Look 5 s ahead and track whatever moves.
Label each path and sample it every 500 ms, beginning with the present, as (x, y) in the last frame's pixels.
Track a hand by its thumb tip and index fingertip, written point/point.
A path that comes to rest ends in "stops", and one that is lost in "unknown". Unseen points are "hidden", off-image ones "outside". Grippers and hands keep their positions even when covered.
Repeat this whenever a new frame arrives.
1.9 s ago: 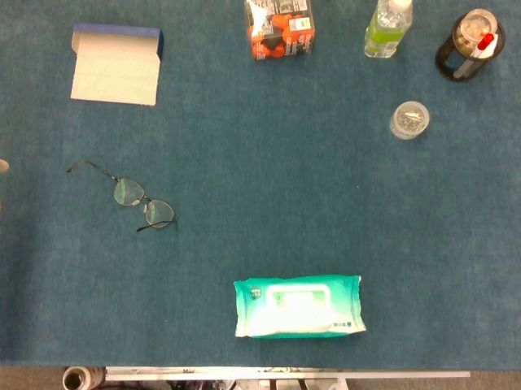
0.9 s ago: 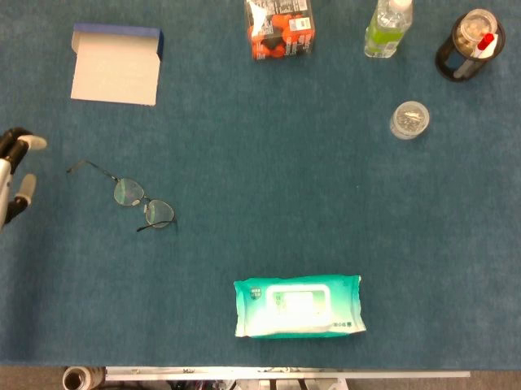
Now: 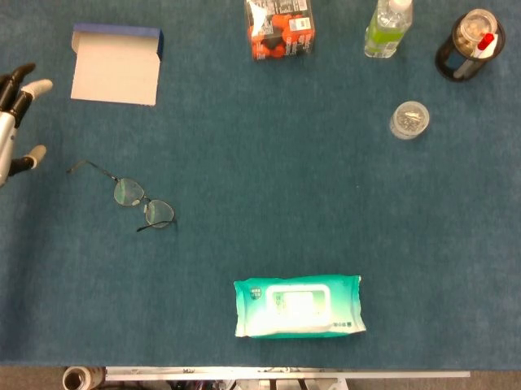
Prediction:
five-fingered robot hand: (43, 148)/(51, 84) (55, 149)/(58, 81) (71, 153)/(70, 84) (93, 167)/(96, 99) (117, 185)/(126, 120) (132, 200)/(148, 139) (123, 195)/(141, 136) (120, 186)/(137, 124) (137, 188)/(154, 126) (147, 196)/(165, 136) (154, 205)/(173, 147)

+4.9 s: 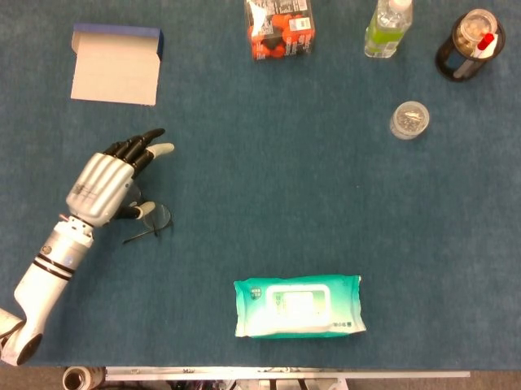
five-fingered robot hand: (154, 205)/(173, 146) (153, 206)/(173, 148) (120, 217)/(137, 152) (126, 243)/(149, 174) (148, 240)/(166, 167) (148, 226)/(156, 150) (143, 212)/(144, 135) (144, 203)/(143, 126) (149, 205)/(150, 127) (146, 198)/(149, 122) (143, 191)/(146, 117)

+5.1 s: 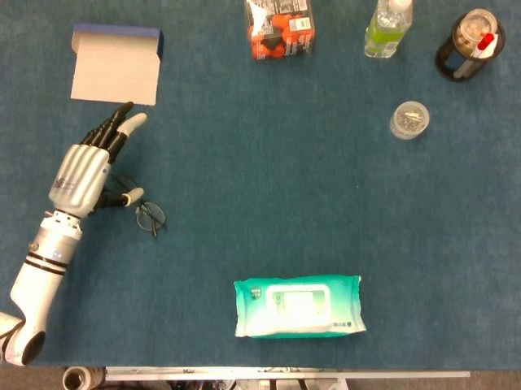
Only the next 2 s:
five-fingered robot hand: (142, 190)/(146, 115) (144, 190)/(150, 119) (146, 192)/(151, 121) (133, 190)/(138, 115) (64, 197)/(75, 116)

